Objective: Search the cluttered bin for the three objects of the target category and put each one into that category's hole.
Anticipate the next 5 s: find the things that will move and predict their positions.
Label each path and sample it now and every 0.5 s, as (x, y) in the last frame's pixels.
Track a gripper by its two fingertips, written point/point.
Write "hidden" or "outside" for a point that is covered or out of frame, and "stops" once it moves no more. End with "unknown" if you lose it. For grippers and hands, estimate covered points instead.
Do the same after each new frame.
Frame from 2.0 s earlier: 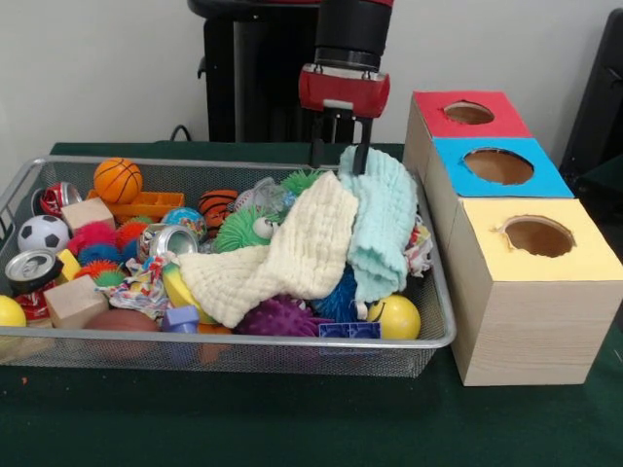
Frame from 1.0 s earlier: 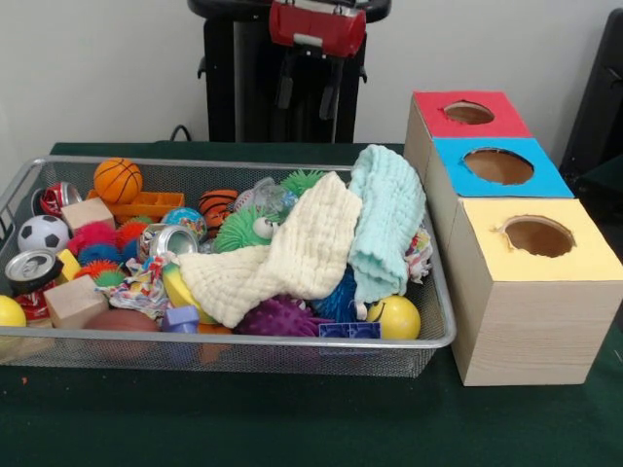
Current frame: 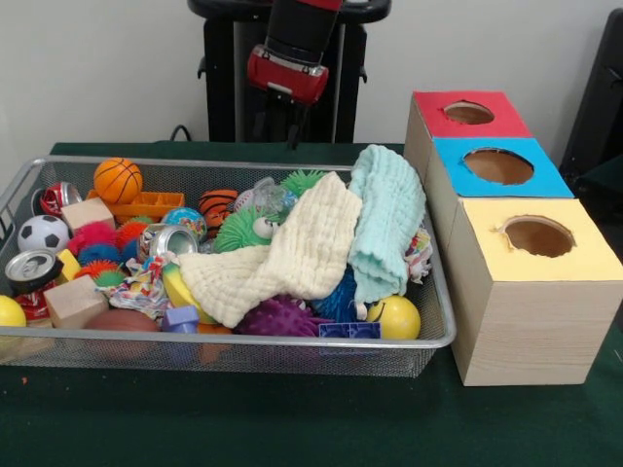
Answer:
gripper: (281, 145)/(254, 135) (252, 130)/(226, 118) (232, 137)/(206, 126) (230, 160)/(203, 151) (229, 170)/(202, 162) (226, 177)/(200, 169) (221, 165)/(194, 157) (206, 151)/(178, 142) (221, 167)/(191, 160) (244, 186)/(213, 181) (240, 200)/(211, 195)

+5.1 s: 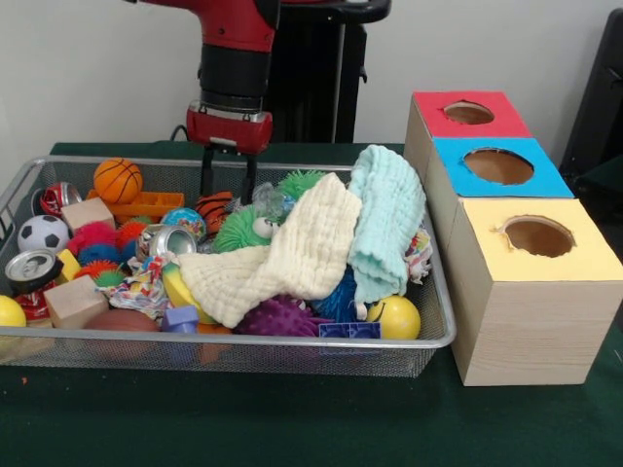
orange striped plush tiger: (215, 212) (202, 216) (194, 215) (196, 219) (200, 212) (207, 177) (199, 125) (213, 101) (284, 86) (340, 76) (349, 71)
white baseball: (252, 213) (246, 212) (233, 211) (233, 211) (237, 206) (241, 201) (225, 218) stops
green spiky ball: (303, 192) (288, 191) (283, 193) (283, 193) (287, 191) (290, 191) (279, 196) stops
gripper: (236, 203)/(207, 198) (216, 214)/(186, 207) (195, 221)/(167, 213) (186, 222)/(186, 222) (189, 218)/(189, 218) (206, 168)/(206, 168) (182, 105)/(182, 105) (208, 85)/(208, 85) (272, 74)/(272, 74) (332, 68)/(332, 68) (343, 61)/(343, 61)

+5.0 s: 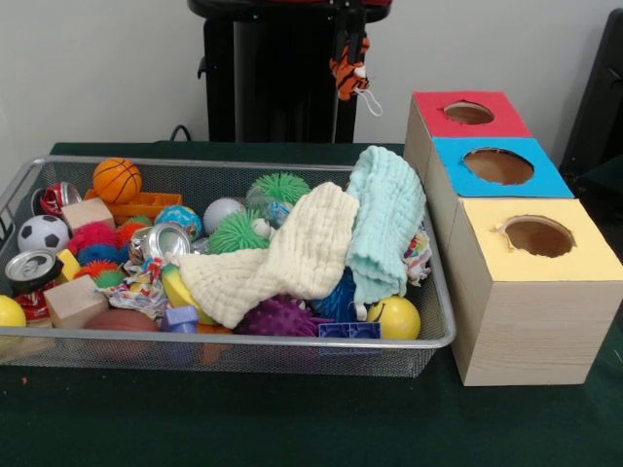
orange striped plush tiger: (349, 71) (353, 60) (352, 55) (391, 50) (436, 43) (442, 56) (438, 75) (449, 78) (455, 83) (461, 97) (477, 101)
gripper: (343, 62)/(343, 62) (346, 52)/(346, 52) (345, 47)/(345, 47) (380, 42)/(380, 42) (433, 34)/(433, 34) (437, 47)/(437, 47) (431, 72)/(431, 72) (442, 74)/(442, 74) (450, 73)/(450, 73) (451, 91)/(451, 91) (468, 95)/(468, 95)

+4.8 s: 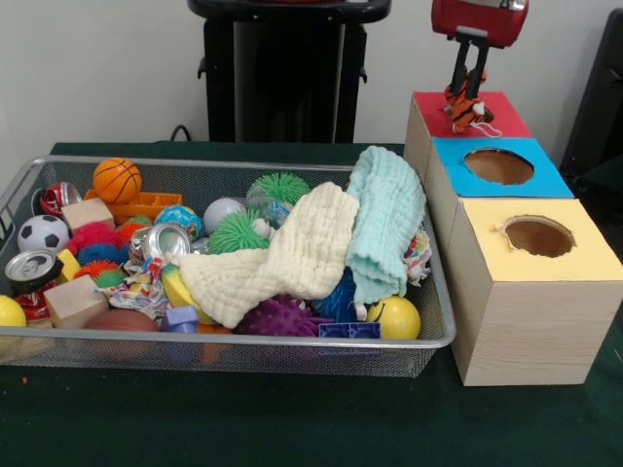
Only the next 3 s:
orange striped plush tiger: (465, 104) (494, 95) (492, 90) (476, 94) (469, 93) (468, 111) hidden
gripper: (461, 96)/(461, 96) (487, 90)/(487, 90) (491, 80)/(491, 80) (467, 87)/(467, 87) (471, 92)/(441, 84) (461, 75)/(431, 66) (459, 49)/(428, 40)

